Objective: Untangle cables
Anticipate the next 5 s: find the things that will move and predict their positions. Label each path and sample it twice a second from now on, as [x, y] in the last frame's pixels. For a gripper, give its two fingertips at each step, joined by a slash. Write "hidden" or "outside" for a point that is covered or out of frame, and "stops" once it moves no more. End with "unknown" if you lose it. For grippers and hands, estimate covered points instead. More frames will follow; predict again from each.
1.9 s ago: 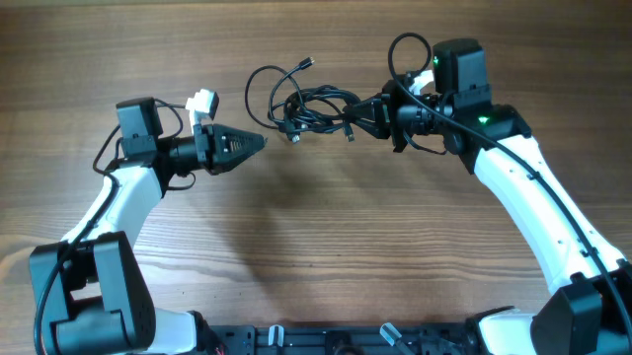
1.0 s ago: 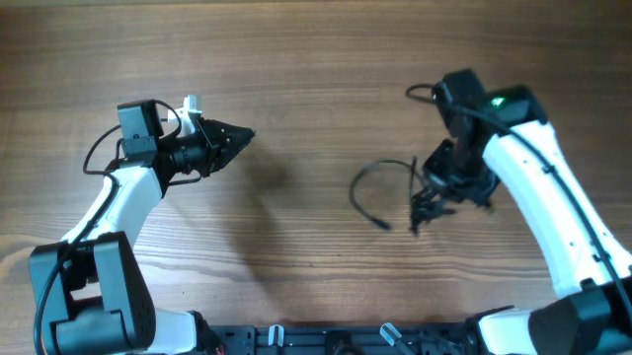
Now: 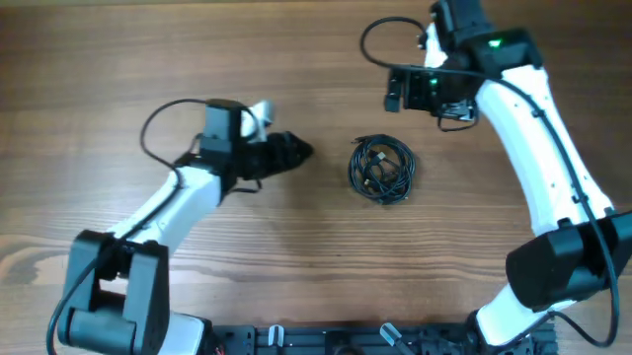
long black cable: [382, 170] [382, 170] [382, 170] [374, 167] [348, 152] [333, 144] [328, 116] [331, 99] [336, 128] [338, 148] [341, 164]
tangled black cable bundle: [382, 170] [382, 170] [382, 170] [374, 167] [348, 152] [333, 144] [320, 123] [301, 128] [294, 155] [310, 158] [322, 161]
robot's left gripper: [286, 156]/[306, 148] [339, 167]/[361, 166] [318, 139]/[342, 137] [358, 160]/[363, 161] [307, 114]/[307, 114] [304, 128]/[305, 128] [280, 131]/[281, 131] [269, 141]/[269, 141] [256, 154]/[256, 154] [289, 149]/[289, 149] [290, 150]/[290, 150]
robot's right gripper: [385, 103]/[434, 109] [376, 125]/[414, 126] [379, 104]/[408, 106] [433, 96]/[463, 113] [413, 102]/[426, 107] [351, 142]/[363, 139] [365, 109]/[365, 109] [407, 63]/[407, 62] [427, 73]/[427, 73] [410, 137]/[424, 141] [365, 135]/[389, 134]

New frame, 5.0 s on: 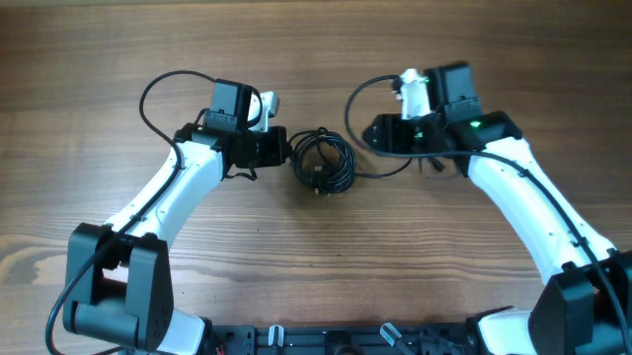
long black cable: [341, 164] [346, 166] [348, 148] [354, 135] [332, 150] [314, 138] [255, 122] [280, 124] [284, 127] stops
tangled black cable bundle: [322, 161] [330, 166] [338, 146] [350, 135] [332, 150] [293, 144] [225, 148] [252, 146] [258, 148] stops
robot's left gripper: [290, 150]/[290, 150] [302, 154]/[302, 154] [296, 153]/[296, 153] [285, 157]/[303, 157] [315, 163]/[319, 173] [266, 151]/[267, 151] [195, 161]/[195, 161] [228, 152]/[229, 151] [240, 151]/[246, 150] [235, 155]/[253, 150] [222, 146]/[255, 134]
robot's right gripper: [365, 135]/[389, 134] [315, 155]/[336, 154] [324, 130]/[324, 130] [374, 110]/[374, 110] [334, 145]/[334, 145] [368, 108]/[369, 108] [548, 68]/[548, 69] [382, 126]/[398, 126] [329, 157]/[351, 154] [325, 156]/[346, 152] [326, 156]/[347, 151]

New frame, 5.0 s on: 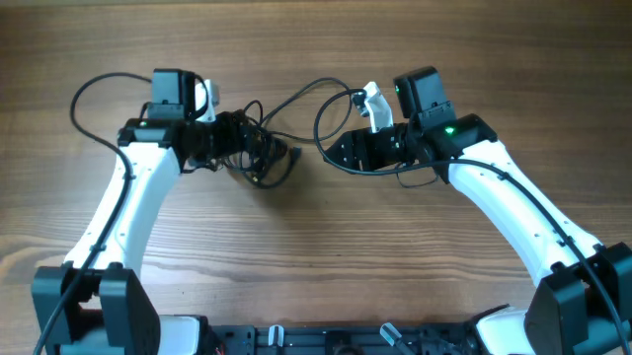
long black cable: [288, 130] [281, 130] [261, 106] [284, 102] [307, 97] [306, 104] [297, 142] [339, 181] [347, 207] [331, 219] [331, 219]
tangled black cable bundle: [261, 148] [261, 156] [243, 128] [295, 122] [347, 117] [409, 113] [470, 121] [474, 132] [444, 147] [425, 161] [424, 156]
robot's left gripper: [222, 146]/[255, 134] [255, 126]/[256, 126] [230, 73]/[230, 73] [250, 75]/[250, 75] [255, 78]/[255, 78] [178, 75]/[178, 75] [70, 153]/[70, 153] [125, 156]/[125, 155] [211, 140]/[217, 137] [211, 142]/[254, 132] [278, 112]/[321, 120]
robot's right gripper: [326, 156]/[347, 151] [326, 156]/[349, 150] [298, 143]/[312, 128] [277, 134]/[290, 119] [310, 122]/[310, 121] [467, 115]/[467, 115] [539, 118]/[539, 118] [525, 128]/[526, 129] [419, 101]/[449, 110] [379, 135]/[413, 138] [431, 110]/[474, 130]

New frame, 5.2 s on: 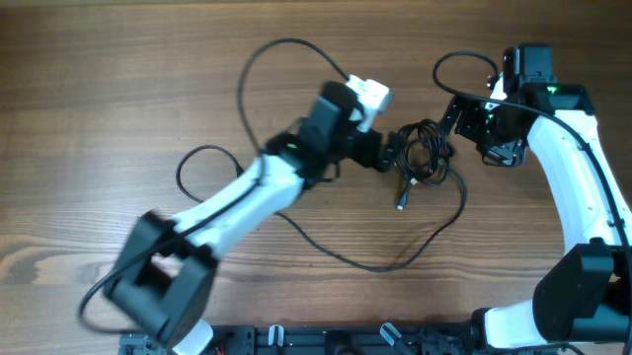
long black cable: [331, 219] [327, 221] [319, 226] [308, 222] [298, 210] [301, 213] [300, 211] [298, 210] [295, 207] [289, 202] [272, 203]
tangled black cable bundle: [424, 155] [419, 159] [409, 166] [379, 162] [340, 148] [357, 155] [348, 147] [339, 146] [338, 145] [335, 142] [286, 122]
robot's left gripper: [364, 115]/[402, 139] [385, 139]/[420, 163] [384, 134]/[415, 155] [363, 142]/[364, 143] [313, 137]/[314, 137] [334, 134]/[335, 134] [334, 134]/[335, 134] [318, 131]/[320, 131] [319, 131]/[321, 132] [316, 129]/[316, 129] [260, 118]/[261, 118]
robot's right gripper: [439, 127]/[481, 149] [437, 97]/[477, 118] [437, 96]/[477, 118] [437, 96]/[477, 118] [437, 96]/[477, 118] [437, 96]/[477, 118] [438, 109]/[462, 122] [363, 153]/[382, 133] [367, 165]/[380, 142] [363, 127]/[364, 127] [343, 143]/[344, 143]

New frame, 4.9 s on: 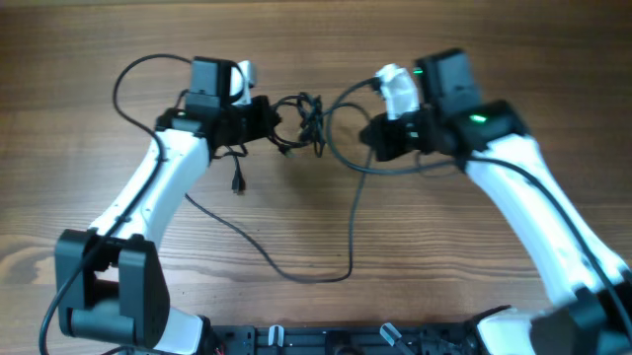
long black cable: [278, 202] [227, 211] [226, 215] [252, 217] [375, 198] [391, 195] [391, 193] [476, 174] [509, 182] [531, 185] [538, 165]
tangled black cable bundle: [298, 123] [207, 116] [211, 124] [216, 124] stops
robot's left gripper: [276, 119]/[276, 118] [184, 128]/[185, 127] [178, 134]/[189, 121] [176, 137]/[190, 119] [176, 137]/[190, 118] [176, 137]/[190, 119] [176, 137]/[190, 119] [176, 137]/[190, 119] [187, 134]/[204, 115] stops
robot's right gripper: [362, 136]/[363, 135] [225, 172]/[237, 164] [202, 179]/[215, 169] [281, 179]/[287, 177] [417, 160]/[434, 162] [330, 165]/[361, 166] [343, 170]/[344, 170] [508, 77]/[509, 77] [601, 114]/[604, 119] [514, 149]/[543, 189] [505, 207]/[505, 209]

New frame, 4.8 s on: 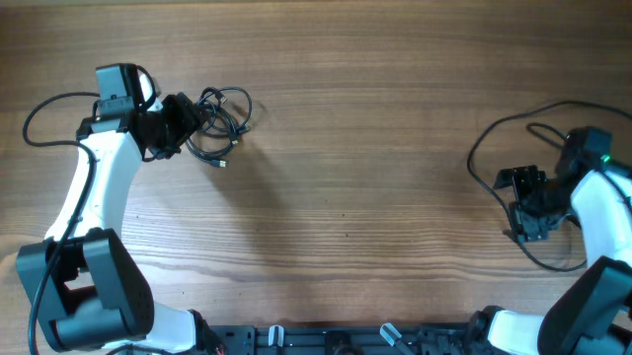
long black cable: [533, 183] [546, 137] [551, 108] stops
tangled black cable bundle: [217, 125] [217, 125] [217, 125] [217, 125] [226, 129] [247, 141] [262, 166] [273, 184] [272, 182] stops
robot's left gripper: [186, 134]/[206, 114] [186, 134]/[206, 114] [186, 134]/[206, 115] [185, 135]/[210, 113] [209, 128]/[233, 116] [271, 168]/[272, 168] [285, 194]/[286, 194] [282, 211]/[310, 207] [224, 163]/[243, 160] [234, 185]/[249, 184] [243, 184]/[243, 184]
robot's right gripper: [497, 189]/[506, 230] [552, 141]/[553, 141] [549, 118]/[550, 119] [526, 107]/[556, 142] [527, 99]/[527, 147] [538, 100]/[517, 146] stops

